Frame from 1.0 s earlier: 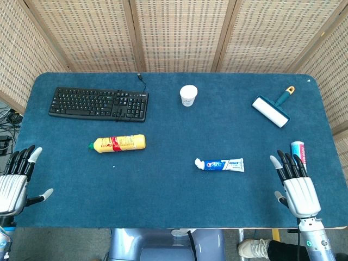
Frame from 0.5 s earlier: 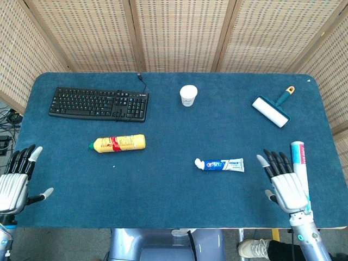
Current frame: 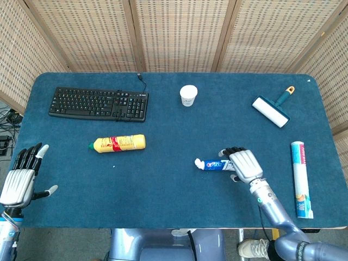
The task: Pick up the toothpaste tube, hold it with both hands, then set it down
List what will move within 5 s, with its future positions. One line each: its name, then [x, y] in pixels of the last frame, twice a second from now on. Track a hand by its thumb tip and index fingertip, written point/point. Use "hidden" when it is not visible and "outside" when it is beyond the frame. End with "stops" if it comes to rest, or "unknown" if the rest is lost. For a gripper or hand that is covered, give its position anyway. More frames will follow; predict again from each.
blue and white toothpaste tube: [220, 165] [220, 165] [220, 165] [219, 164] [210, 162] [188, 152] [163, 147] [155, 145] [153, 145] stops
left robot hand: [57, 186]/[48, 145] [56, 185]/[47, 144] [57, 185]/[48, 144] [58, 185]/[49, 144] [62, 181]/[53, 141] [90, 158]/[77, 118] [128, 140]/[118, 102] [149, 135]/[141, 99] [157, 136]/[149, 101] [157, 136]/[149, 104] [148, 134]/[140, 104]
right robot hand: [232, 176]/[220, 154] [222, 174]/[212, 154] [223, 173]/[214, 156] [223, 171]/[216, 157] [216, 168]/[208, 156] [196, 158]/[187, 145] [172, 153]/[163, 139] [163, 151]/[154, 137] [161, 152]/[152, 136] stops

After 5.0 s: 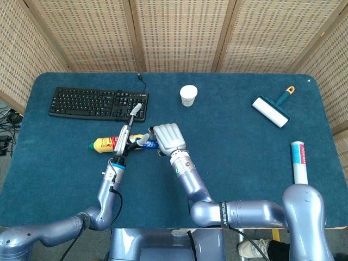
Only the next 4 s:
blue and white toothpaste tube: [152, 144] [149, 143] [150, 141] [152, 142] [155, 142] [156, 142] [165, 142] [180, 148] [185, 157]
left robot hand: [148, 134]/[140, 104] [137, 130]/[133, 102] [136, 129]/[134, 103] [139, 126]/[137, 103] [141, 124]/[140, 101] [141, 124]/[141, 102] [128, 123]/[126, 97] [102, 125]/[93, 93] [94, 132]/[76, 96]
right robot hand: [159, 152]/[151, 136] [158, 149]/[150, 135] [157, 147]/[149, 134] [158, 148]/[149, 134] [159, 148]/[151, 134] [159, 148]/[152, 134] [168, 148]/[161, 134] [184, 153]/[176, 135] [192, 160]/[183, 137]

